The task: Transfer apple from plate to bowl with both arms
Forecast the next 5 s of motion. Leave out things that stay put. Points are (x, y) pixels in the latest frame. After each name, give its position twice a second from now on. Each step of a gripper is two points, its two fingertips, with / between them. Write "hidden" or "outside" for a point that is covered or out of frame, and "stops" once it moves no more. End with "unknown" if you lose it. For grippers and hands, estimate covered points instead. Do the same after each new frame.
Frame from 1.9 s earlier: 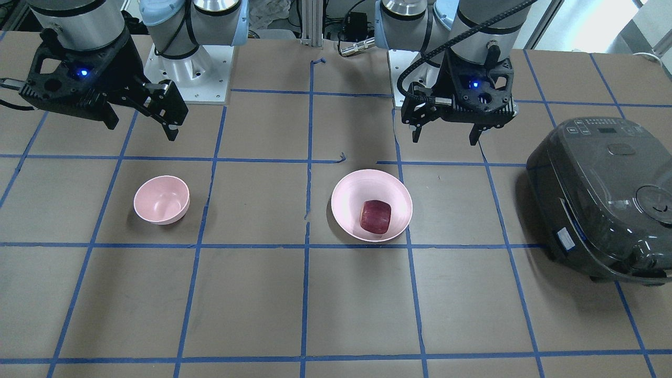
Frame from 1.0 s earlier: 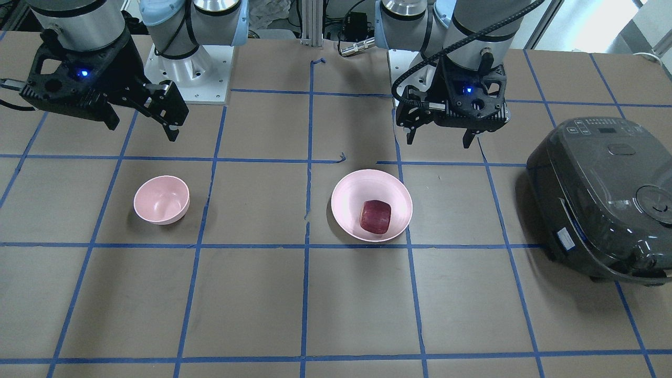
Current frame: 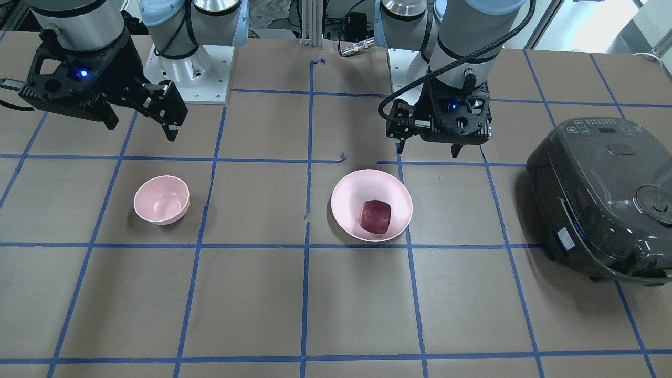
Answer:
dark red apple: (376, 216) (376, 216) (376, 216) (376, 216) (376, 216) (376, 216) hidden hidden hidden (370, 211) (370, 189)
robot's left gripper: (452, 151)/(402, 149) (435, 171)/(388, 169) (427, 185)/(381, 181) (428, 178)/(382, 175) (413, 197)/(371, 194) (400, 216)/(362, 213) (388, 220)/(351, 216) (390, 218)/(354, 214) (386, 219)/(360, 215) (386, 208)/(357, 204) (391, 185)/(358, 181)
robot's right gripper: (172, 136)/(117, 126) (171, 136)/(116, 126) (172, 136)/(117, 126) (171, 135)/(117, 125) (170, 136)/(116, 126) (132, 144)/(76, 139) (110, 169)/(61, 166) (132, 186)/(90, 184) (146, 189)/(108, 186) stops

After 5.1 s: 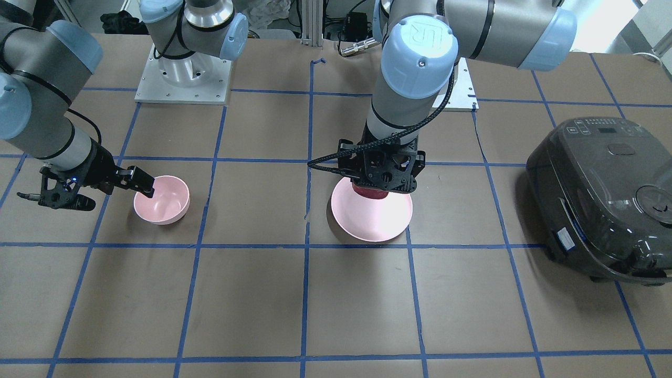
dark red apple: (370, 184) (367, 181) (364, 178) (362, 176) (362, 175) (362, 174) (360, 173) hidden hidden hidden hidden
small pink bowl: (162, 200) (164, 200) (167, 200) (187, 200) (223, 202) (257, 204) (261, 205) stops
robot's left gripper: (390, 182)/(357, 178) (382, 180)/(349, 175) (380, 175)/(348, 171) (381, 173)/(348, 169) (381, 173)/(349, 169) (381, 172)/(349, 168) (376, 173)/(344, 170) (327, 178)/(296, 180) (286, 190)/(257, 194) (277, 201)/(249, 205) (279, 206)/(251, 209)
robot's right gripper: (151, 193)/(114, 190) (157, 209)/(125, 207) (154, 206)/(146, 206) (143, 206)/(141, 206) (179, 208)/(177, 208) (238, 205)/(236, 205) (243, 208)/(218, 207) (207, 189)/(162, 185) (182, 137)/(128, 131) stops

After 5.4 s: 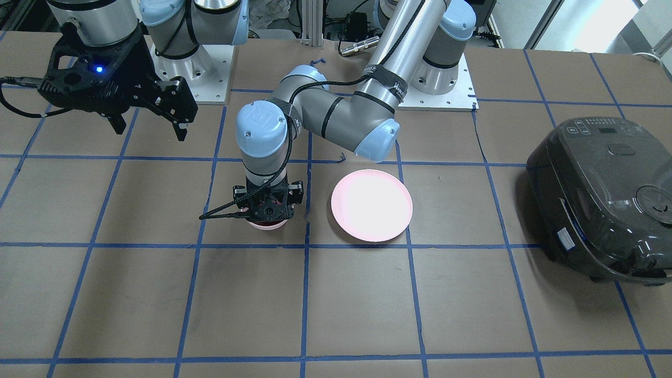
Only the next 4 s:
robot's left gripper: (288, 209)/(258, 212) (299, 209)/(265, 210) (361, 190)/(326, 187) (451, 167)/(415, 164) (491, 150)/(441, 148) (496, 147)/(444, 145) (495, 142)/(443, 140) (493, 139)/(440, 136) (487, 134)/(434, 131)

